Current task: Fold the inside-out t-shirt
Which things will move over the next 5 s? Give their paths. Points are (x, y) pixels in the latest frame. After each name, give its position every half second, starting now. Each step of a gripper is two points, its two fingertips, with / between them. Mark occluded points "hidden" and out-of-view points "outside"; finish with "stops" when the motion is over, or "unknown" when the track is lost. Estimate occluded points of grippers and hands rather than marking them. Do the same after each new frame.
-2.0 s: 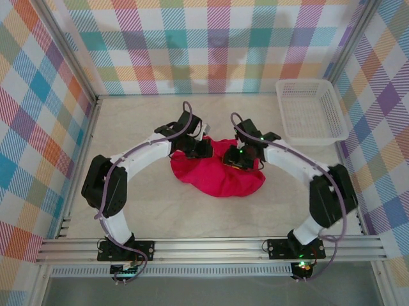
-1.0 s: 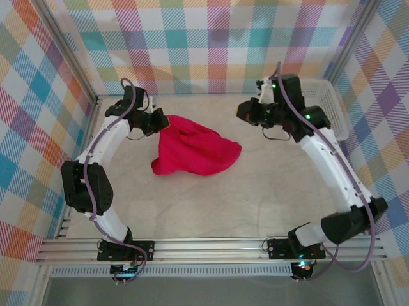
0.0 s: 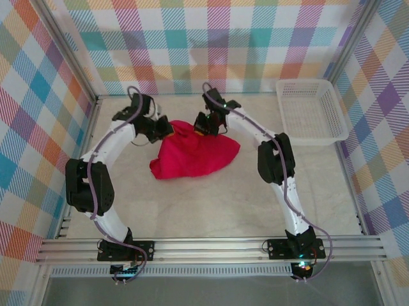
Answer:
red t-shirt: (193, 150) (188, 136) (202, 152) (200, 152) (200, 153) (200, 153) (201, 154) (204, 156) (204, 155) (202, 153) (205, 150)
robot's left gripper: (172, 133)/(172, 133) (166, 140)/(167, 139) (180, 156)/(181, 156) (179, 150)/(195, 152) (213, 146)/(225, 157) (214, 150)/(215, 151) (173, 111)/(174, 111) (175, 139)/(175, 139) (178, 134)/(178, 134) (172, 133)/(172, 133) (181, 121)/(181, 121)
robot's right gripper: (197, 130)/(197, 130) (224, 145)/(224, 146) (227, 163)/(234, 166) (231, 171)/(238, 175) (239, 173)/(248, 178) (228, 174)/(237, 180) (244, 154)/(244, 154) (243, 165)/(253, 169) (207, 170)/(221, 171) (214, 147)/(214, 147) (245, 139)/(245, 140)

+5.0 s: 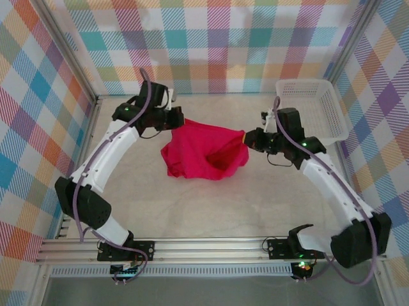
red t-shirt: (205, 150) (204, 156) (204, 159) (206, 165) (208, 173) (207, 172) (199, 157) (191, 141) (183, 125) (185, 139) (182, 141)
robot's left gripper: (180, 120)/(181, 120) (186, 129)/(187, 129) (179, 139)/(180, 139) (177, 161)/(177, 161) (167, 178)/(179, 178) (172, 158)/(187, 156) (153, 137)/(154, 137) (136, 120)/(137, 120) (113, 86)/(114, 86) (146, 114)/(159, 111) (148, 156)/(163, 150)
robot's right gripper: (244, 139)/(245, 139) (242, 148)/(249, 151) (228, 162)/(236, 164) (242, 180)/(242, 181) (239, 179)/(249, 182) (217, 172)/(223, 173) (230, 124)/(230, 125) (252, 121)/(252, 121) (267, 95)/(268, 95) (245, 114)/(256, 119) (203, 151)/(213, 154)

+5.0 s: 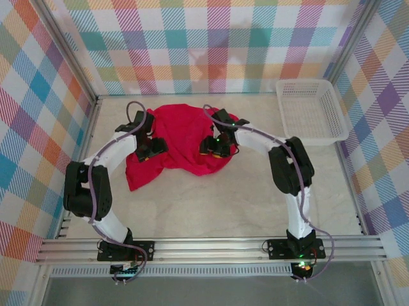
red t-shirt: (182, 141) (182, 142) (193, 150) (196, 152) (197, 152) (197, 154) (197, 157) stops
robot's left gripper: (148, 157)/(163, 151) (134, 161)/(141, 155) (149, 156)/(161, 150) (182, 164)/(195, 160) (195, 164)/(196, 164) (190, 181)/(190, 181) (193, 166)/(206, 168) (210, 172)/(210, 172) (212, 159)/(212, 159) (209, 156)/(209, 155) (208, 156)/(208, 155)
robot's right gripper: (203, 152)/(213, 154) (226, 149)/(226, 149) (244, 183)/(250, 186) (222, 167)/(232, 169) (224, 162)/(224, 162) (236, 152)/(237, 152) (236, 158)/(241, 160) (231, 172)/(236, 173) (226, 176)/(229, 177) (224, 172)/(230, 174) (214, 165)/(219, 166)

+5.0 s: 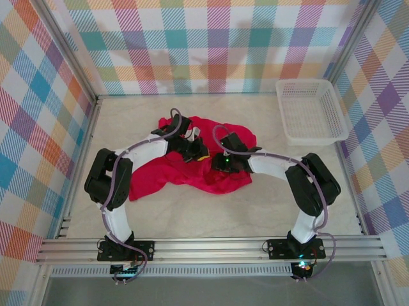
robot's left gripper: (208, 156)/(208, 156) (208, 147)/(209, 147) (198, 156)/(205, 153) (206, 169)/(215, 167) (209, 162)/(210, 162) (217, 146)/(218, 146) (204, 152)/(204, 152) (187, 167)/(187, 166) (184, 169)/(184, 169) (178, 166)/(178, 166) (200, 157)/(209, 155)
robot's right gripper: (214, 165)/(220, 166) (214, 151)/(214, 151) (221, 153)/(221, 153) (220, 151)/(221, 152) (221, 152)/(221, 152) (222, 152)/(223, 152) (224, 154)/(231, 157) (216, 169)/(216, 169) (212, 145)/(212, 145) (204, 137)/(210, 140) (226, 150)/(235, 155)

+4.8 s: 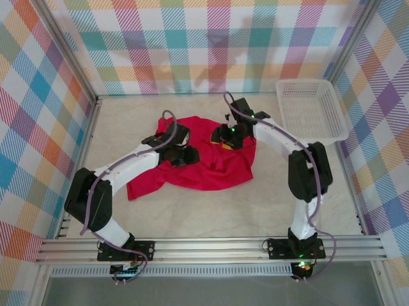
robot's left gripper: (190, 161)/(197, 159) (205, 158)/(208, 157) (201, 150)/(201, 150) (185, 163)/(185, 163) (194, 169)/(194, 169) (191, 167)/(191, 167) (193, 152)/(193, 152) (196, 156)/(196, 156) (196, 155)/(196, 155) (194, 156)/(194, 156) (196, 148)/(197, 148)
robot's right gripper: (214, 141)/(223, 145) (225, 151)/(234, 156) (218, 154)/(219, 155) (226, 159)/(230, 161) (211, 162)/(216, 162) (210, 155)/(210, 155) (214, 136)/(215, 136) (220, 141)/(225, 144) (205, 154)/(212, 157) (205, 149)/(206, 150) (227, 146)/(227, 146)

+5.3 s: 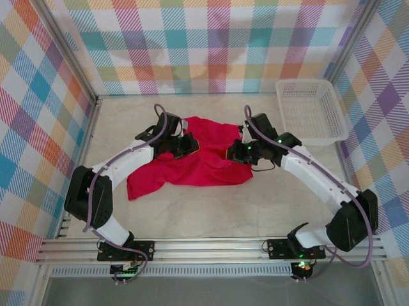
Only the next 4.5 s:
red t-shirt: (192, 155) (197, 155) (201, 156) (201, 156) (201, 156) (203, 153) (213, 142) (207, 146) (202, 152) (197, 161)
robot's left gripper: (197, 148)/(198, 148) (160, 153)/(170, 147) (146, 177)/(155, 168) (148, 181)/(158, 174) (141, 183)/(150, 177) (149, 182)/(149, 182) (112, 105)/(112, 104) (72, 77)/(72, 76) (125, 112)/(132, 104) (139, 163)/(150, 155)
robot's right gripper: (228, 157)/(228, 157) (258, 142)/(259, 142) (259, 143)/(259, 143) (257, 142)/(257, 143) (257, 143)/(257, 143) (256, 143)/(256, 143) (266, 103)/(266, 103) (298, 84)/(298, 84) (252, 77)/(259, 82) (222, 147)/(235, 149)

